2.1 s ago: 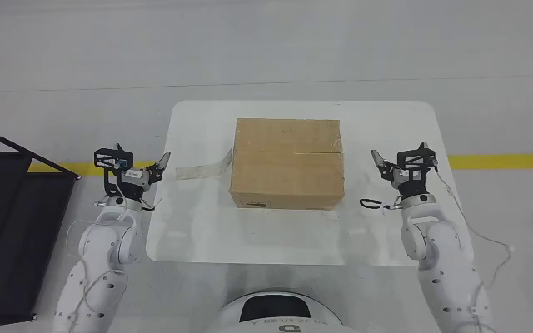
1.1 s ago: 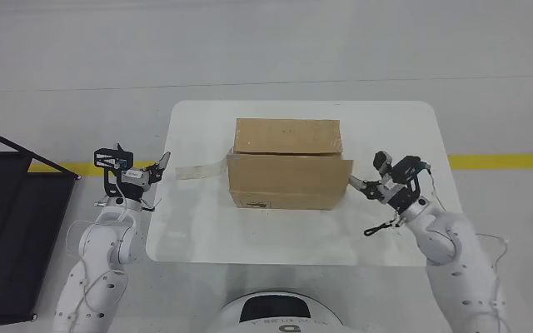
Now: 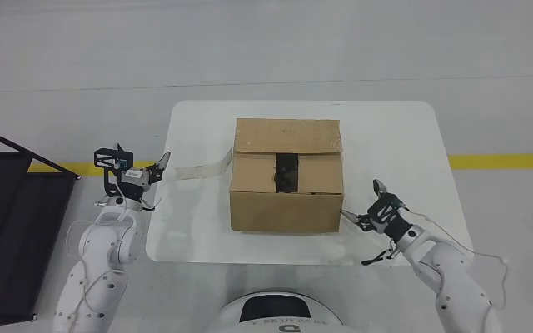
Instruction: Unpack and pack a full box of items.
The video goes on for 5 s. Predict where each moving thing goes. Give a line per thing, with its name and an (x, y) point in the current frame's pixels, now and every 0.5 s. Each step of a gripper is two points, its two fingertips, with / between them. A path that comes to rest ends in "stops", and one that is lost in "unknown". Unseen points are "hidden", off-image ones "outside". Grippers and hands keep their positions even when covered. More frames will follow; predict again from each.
robot's right gripper: (339, 214)/(374, 180) (337, 214)/(372, 180) (345, 204)/(382, 170) (345, 204)/(382, 170) (337, 194)/(377, 157) (322, 184)/(364, 147) (302, 163)/(342, 132) (299, 165)/(337, 130) (311, 147)/(355, 118) (301, 98)/(344, 82) (307, 153)/(344, 113)

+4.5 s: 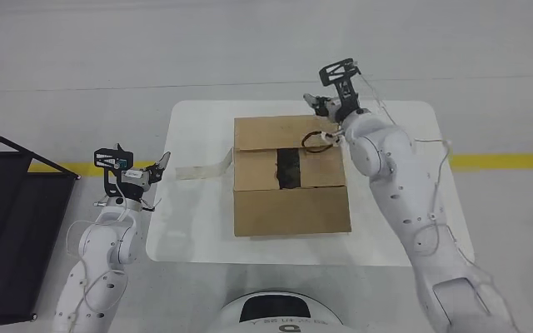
brown cardboard box: (291, 176) (291, 176) (291, 173) (290, 166) (290, 159) (290, 157) (290, 157) (290, 157) (283, 157) (278, 157) (277, 157)
robot's right gripper: (301, 98)/(344, 82) (307, 153)/(344, 113) (323, 146)/(362, 116) (321, 102)/(345, 92) (309, 99)/(341, 88) (291, 108)/(324, 87) (257, 151)/(281, 139) (253, 148)/(261, 151) (222, 150)/(233, 154) (202, 165)/(229, 161) (256, 119)/(260, 110)

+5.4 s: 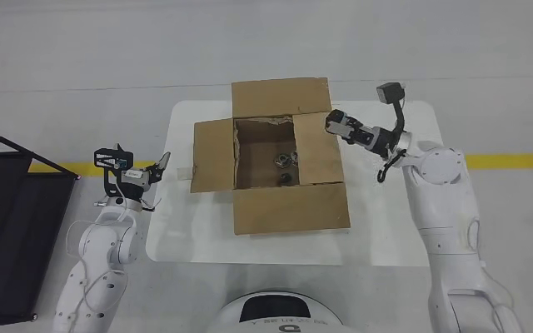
brown cardboard box: (277, 157) (277, 157) (276, 157) (270, 157) (260, 159) (260, 159) (264, 159) (269, 158) stops
silver flanged cylinder: (299, 158) (299, 158) (298, 158) (295, 158) hidden (286, 160) stops
robot's left gripper: (116, 147)/(171, 155) (119, 134)/(179, 150) (226, 138)/(258, 176) (239, 133)/(272, 170) (248, 131)/(277, 168) (259, 109)/(298, 146) (300, 107)/(332, 149) (287, 87)/(328, 124) (90, 123)/(153, 139) (86, 144)/(140, 152) (86, 144)/(140, 153)
robot's right gripper: (328, 127)/(327, 118) (331, 117)/(338, 118) (333, 123)/(343, 135) (321, 127)/(327, 144) (320, 127)/(324, 145) (346, 113)/(340, 136) (478, 121)/(425, 130) (509, 139)/(444, 138) (468, 133)/(415, 133) (338, 110)/(344, 124) (332, 109)/(341, 123)

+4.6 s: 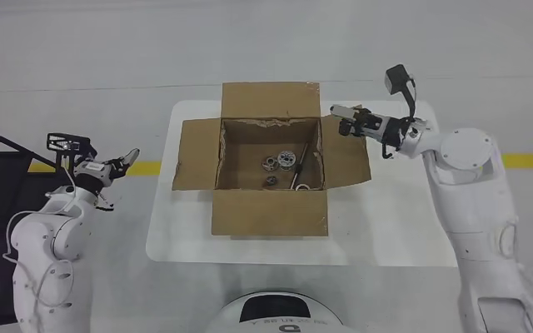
silver flanged cylinder: (286, 160) (286, 160) (286, 160) (286, 160) (286, 160) (286, 160) hidden hidden hidden hidden (299, 132)
long metal rod: (299, 166) (299, 166) (299, 166) (299, 166) (299, 166) (299, 166) (299, 166) (297, 166) (291, 165) (286, 164) (285, 164)
robot's right gripper: (331, 108)/(341, 122) (332, 109)/(341, 123) (324, 114)/(336, 126) (295, 120)/(324, 124) (295, 120)/(324, 124) (259, 148)/(300, 140) (260, 151)/(304, 144) (262, 156)/(304, 150) (274, 159)/(293, 157) (260, 144)/(278, 144) (288, 121)/(309, 124)

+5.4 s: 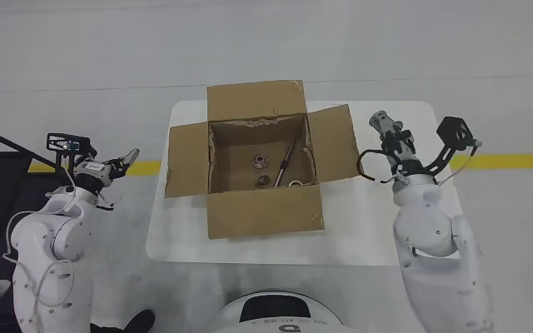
silver flanged cylinder: (379, 121) hidden (400, 173) (400, 172) (396, 173) (395, 173) (395, 173) (395, 173) hidden (395, 173) (395, 173)
robot's right gripper: (384, 117)/(396, 130) (408, 156)/(421, 171) (400, 164)/(415, 177) (403, 160)/(418, 174) (400, 160)/(418, 175) (390, 151)/(424, 180) (387, 108)/(408, 140) (363, 100)/(379, 126) (288, 105)/(327, 112) (266, 113)/(308, 119) (260, 138)/(302, 148)

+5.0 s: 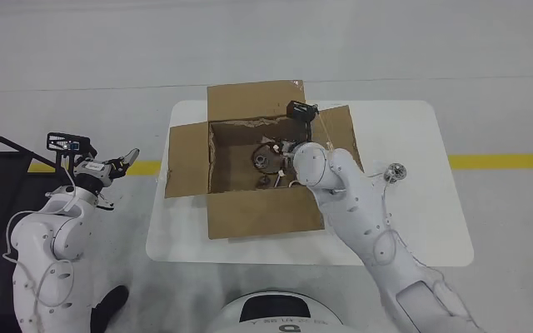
long metal rod: (285, 164) hidden hidden hidden hidden (278, 157) (300, 135) (377, 134) (397, 181) (398, 190) (393, 190)
robot's right gripper: (260, 138)/(302, 148) (273, 156)/(295, 161) (274, 157)/(292, 160) (275, 160)/(289, 161) (281, 158)/(282, 158) (280, 150)/(282, 151) (288, 124)/(289, 124) (404, 127)/(404, 128) (411, 178)/(411, 179) (401, 184)/(401, 185) (398, 185)/(399, 186)

